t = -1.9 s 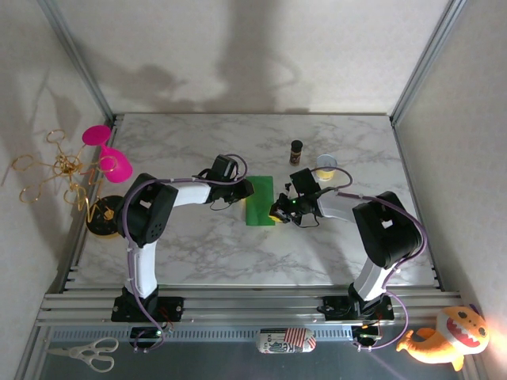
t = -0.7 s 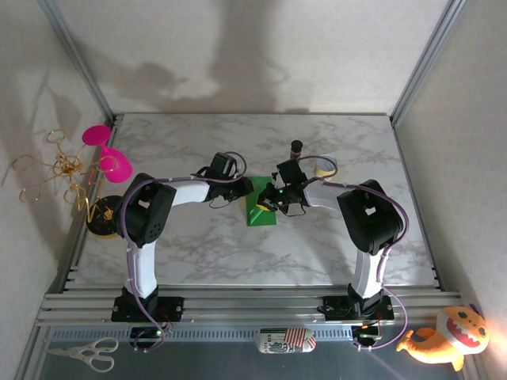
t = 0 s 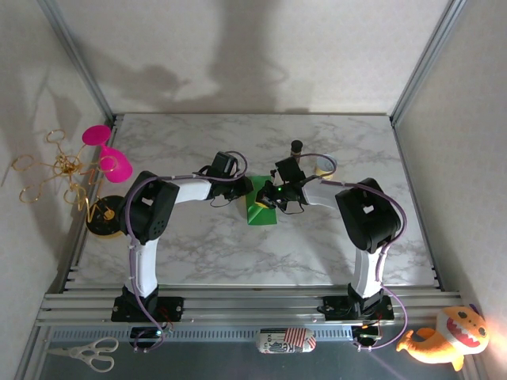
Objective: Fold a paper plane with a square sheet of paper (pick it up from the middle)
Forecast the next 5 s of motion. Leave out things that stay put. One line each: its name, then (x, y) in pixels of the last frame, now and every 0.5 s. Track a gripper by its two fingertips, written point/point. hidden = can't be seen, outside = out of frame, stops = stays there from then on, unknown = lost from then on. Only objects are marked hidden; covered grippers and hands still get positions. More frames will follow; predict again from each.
robot's left gripper: (249, 190)/(252, 189) (249, 190)/(252, 189) (249, 190)/(252, 189) (249, 190)/(252, 189) (249, 190)/(252, 189) (249, 190)/(252, 189) (249, 190)/(252, 189) (249, 190)/(252, 189) (224, 180)/(229, 176) (238, 187)/(241, 185) (250, 201)/(250, 201)

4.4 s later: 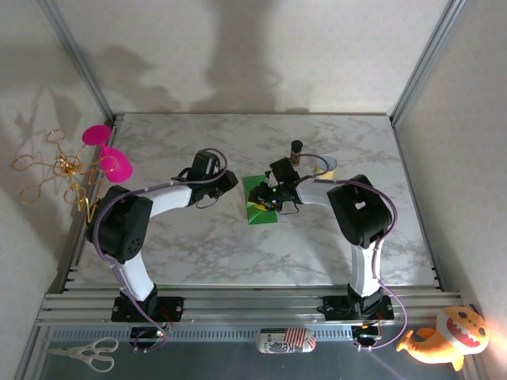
robot's left gripper: (232, 184)/(236, 181) (249, 197)/(249, 197) (250, 201)/(250, 201) (249, 202)/(249, 202) (249, 202)/(249, 202) (250, 199)/(251, 198) (257, 207)/(259, 207) (256, 214)/(257, 213) (254, 217)/(256, 217) (250, 222)/(251, 222) (245, 220)/(246, 219)
robot's right gripper: (250, 202)/(256, 205) (255, 205)/(255, 205) (255, 205)/(255, 205) (254, 204)/(255, 204) (260, 200)/(261, 200) (263, 203)/(264, 203) stops

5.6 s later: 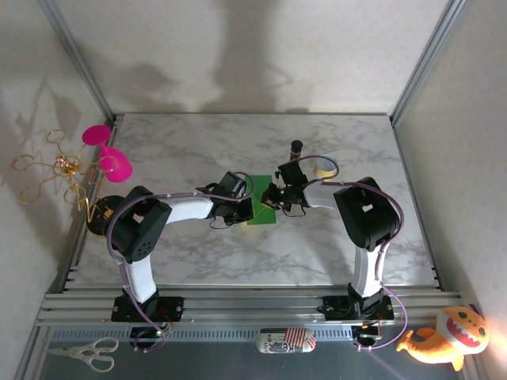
robot's left gripper: (251, 217)/(251, 217) (251, 217)/(251, 217) (251, 217)/(251, 217) (251, 217)/(251, 217) (250, 217)/(250, 217) (251, 213)/(255, 212) (252, 200)/(254, 199) (248, 204)/(249, 203) (249, 203)/(250, 203) (249, 203)/(250, 202) (241, 199)/(246, 195)
robot's right gripper: (263, 202)/(263, 203) (256, 205)/(257, 206) (255, 211)/(256, 211) (255, 211)/(256, 211) (268, 204)/(268, 204) (280, 192)/(284, 194) (271, 198)/(278, 204) (266, 199)/(273, 204) (264, 201)/(269, 205) (260, 199)/(263, 202) (260, 199)/(260, 200)

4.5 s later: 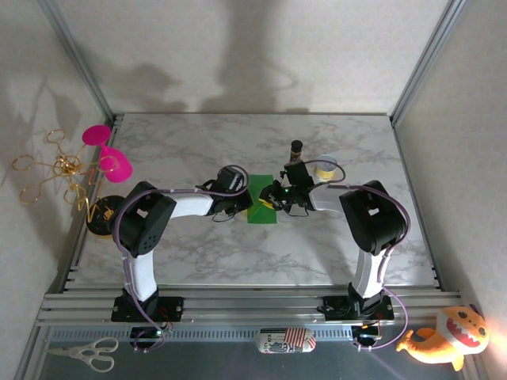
green paper sheet: (261, 199) (259, 196) (256, 181) (254, 172) (253, 170) (234, 165) (216, 166) (219, 179) (222, 184) (223, 184) (236, 189)
robot's left gripper: (249, 203)/(250, 202) (242, 199)/(247, 196) (232, 194)/(242, 180) (247, 187)/(253, 177) (250, 183)/(251, 181) (239, 179)/(239, 179) (205, 173)/(205, 173) (226, 190)/(236, 192) (201, 177)/(219, 169) (182, 175)/(205, 162) (179, 177)/(201, 162)
robot's right gripper: (260, 199)/(263, 202) (260, 199)/(260, 200) (258, 175)/(259, 175) (256, 172)/(256, 172) (258, 172)/(259, 173) (276, 166)/(286, 174) (290, 164)/(307, 174) (295, 168)/(311, 179) (263, 179)/(278, 185) (215, 197)/(224, 198) (224, 206)/(232, 206)

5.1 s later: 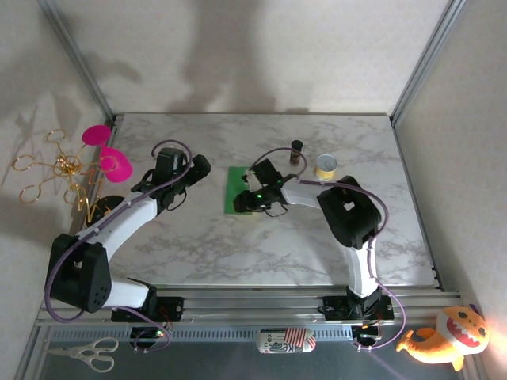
green paper sheet: (239, 190) (257, 193) stops
robot's left gripper: (180, 178)/(203, 163) (202, 188)/(222, 174) (228, 204)/(243, 194) (235, 212)/(243, 207) (238, 214)/(244, 210) (244, 213)/(248, 211) (247, 204)/(250, 201) (246, 199)/(249, 196) (248, 198)/(249, 197) stops
robot's right gripper: (236, 210)/(244, 210) (252, 192)/(262, 194) (257, 199)/(266, 203) (259, 201)/(267, 204) (259, 201)/(267, 204) (259, 201)/(267, 204) (259, 201)/(267, 204) (259, 202)/(267, 204) (258, 200)/(267, 204) (257, 187)/(277, 186) (244, 214)/(262, 197)

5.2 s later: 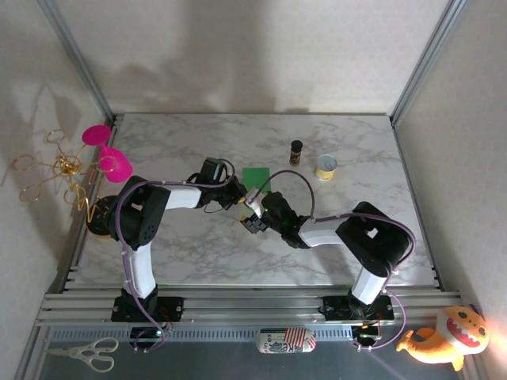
green paper sheet: (257, 190) (257, 190) (257, 190) (254, 192) (249, 201) stops
robot's left gripper: (248, 195)/(248, 195) (248, 195)/(248, 195) (248, 195)/(248, 195) (235, 192)/(239, 187) (242, 187)/(245, 184) (242, 192)/(242, 192) stops
robot's right gripper: (244, 216)/(260, 199) (248, 210)/(258, 199) (251, 208)/(255, 202) (252, 209)/(252, 209) (247, 221)/(247, 220) (248, 217)/(248, 216) stops

